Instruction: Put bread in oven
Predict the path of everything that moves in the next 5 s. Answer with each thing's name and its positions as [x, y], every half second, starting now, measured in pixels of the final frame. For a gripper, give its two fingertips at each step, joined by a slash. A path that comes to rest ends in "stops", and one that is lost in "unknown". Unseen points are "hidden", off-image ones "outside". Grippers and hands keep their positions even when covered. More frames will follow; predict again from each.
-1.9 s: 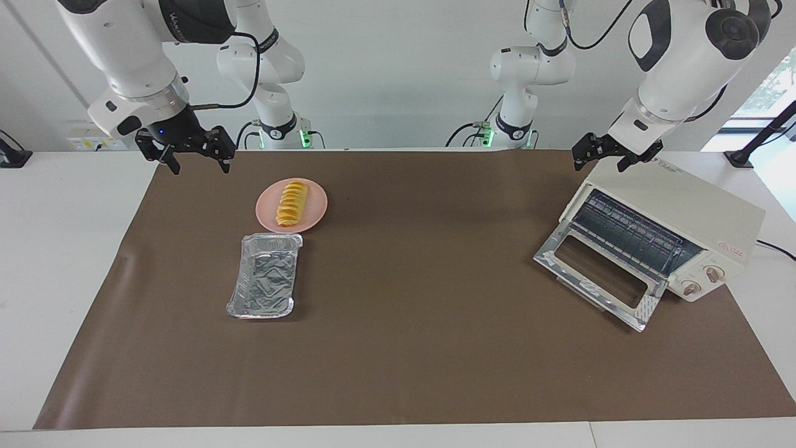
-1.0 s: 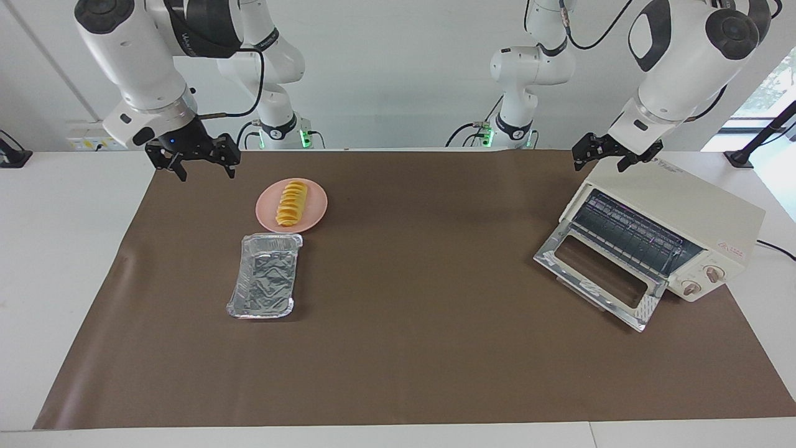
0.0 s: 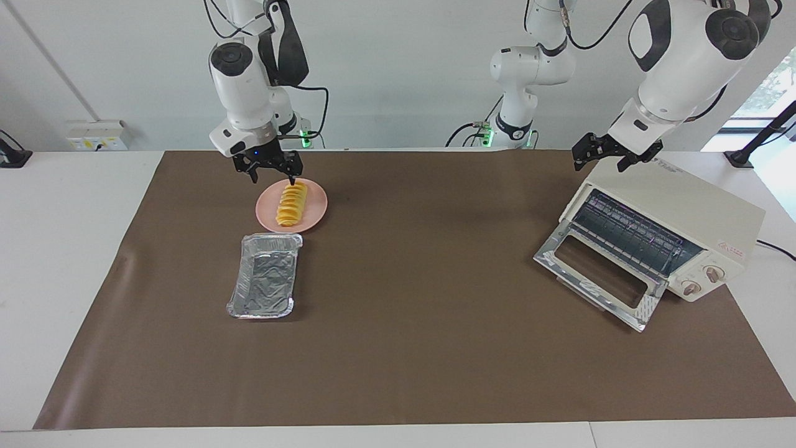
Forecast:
yellow ridged bread loaf: [291, 203] [291, 203] [291, 203] [294, 203] [298, 201] [289, 201] [263, 220] [266, 260] [271, 275] [277, 281] [277, 282]
robot's right gripper: [257, 181]/[291, 184] [271, 201]/[302, 204] [275, 206]/[305, 208] [280, 201]/[309, 204] [297, 202]/[307, 203] [300, 191]/[304, 191] [254, 218]/[259, 218] [267, 256]/[272, 256] [271, 272]/[276, 271] [269, 273]/[287, 270] [225, 274]/[263, 266]

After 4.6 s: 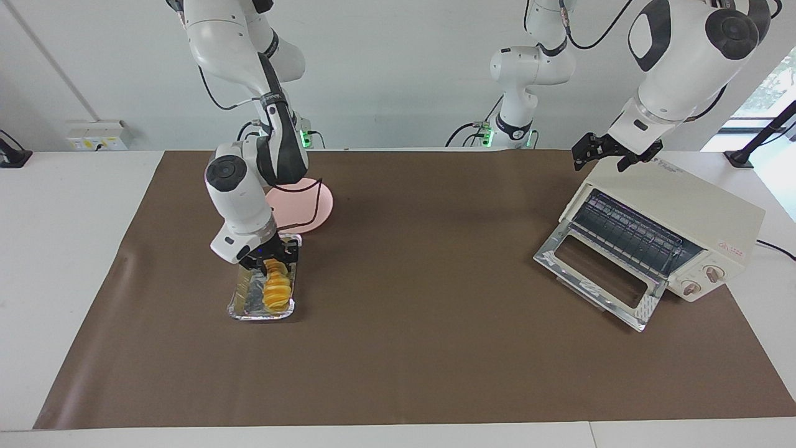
yellow ridged bread loaf: [276, 284] [277, 281] [277, 281] [271, 280] [298, 287] [381, 269] [402, 272] [418, 274] stops
aluminium foil tray: [265, 277] [265, 276] [265, 276] [262, 278] [289, 285] [376, 264] [397, 267] [413, 269] stops
robot's left gripper: [580, 168]/[620, 168] [580, 168]/[620, 168] [580, 168]/[620, 168] [580, 168]/[620, 168] [580, 168]/[620, 168] [580, 168]/[620, 168] [580, 168]/[620, 168] [580, 168]/[620, 168] [580, 168]/[620, 168] [574, 170]/[615, 170] [491, 199]/[532, 200]
robot's right gripper: [265, 273]/[287, 270] [220, 274]/[258, 267] [214, 275]/[247, 270] [231, 278]/[236, 277] [260, 278]/[261, 278] [346, 258]/[347, 258] [385, 259]/[386, 259] [377, 259]/[392, 258] [289, 231]/[329, 232] [188, 181]/[234, 180] [185, 165]/[229, 164]

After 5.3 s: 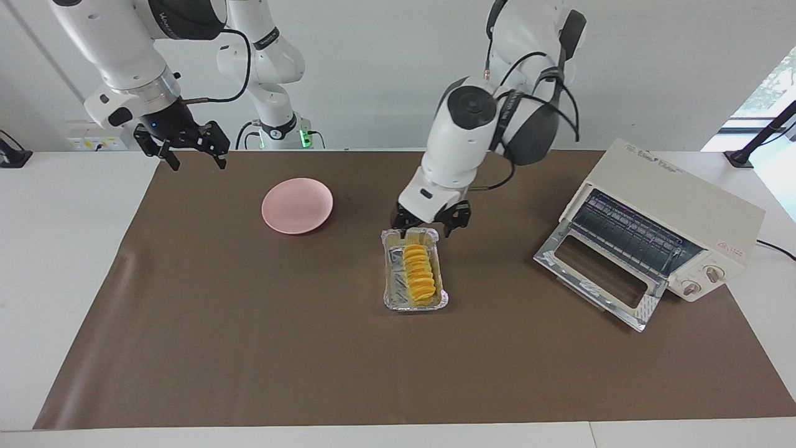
yellow ridged bread loaf: [418, 274] [418, 274] [418, 274] [418, 274] [426, 270] [439, 264] [490, 261] [552, 256] [603, 252] [614, 244] [620, 237]
aluminium foil tray: [413, 269] [413, 269] [413, 269] [413, 269] [422, 266] [437, 263] [489, 260] [551, 258] [600, 254] [611, 247] [617, 239]
robot's left gripper: [404, 235]/[444, 234] [365, 253]/[402, 250] [373, 265]/[403, 261] [373, 264]/[396, 262] [381, 265]/[388, 264] [393, 258]/[393, 258] [449, 258]/[450, 257] [543, 271]/[543, 270] [594, 273]/[594, 272] [590, 256]/[590, 256] [603, 253]/[603, 252]

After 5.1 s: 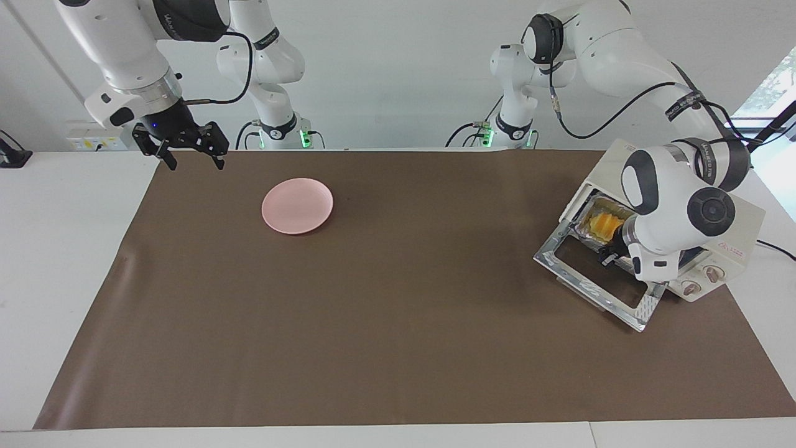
aluminium foil tray: [618, 238] [627, 240] [629, 237] stops
robot's left gripper: [605, 253]/[605, 253] [618, 257]/[619, 256] [615, 250]/[615, 250] [617, 243]/[617, 243] [612, 246]/[621, 238] [596, 256]/[623, 233] [594, 227]/[628, 210] [605, 164]/[642, 155] [596, 150]/[635, 145] [603, 154]/[643, 154] [595, 167]/[635, 167]

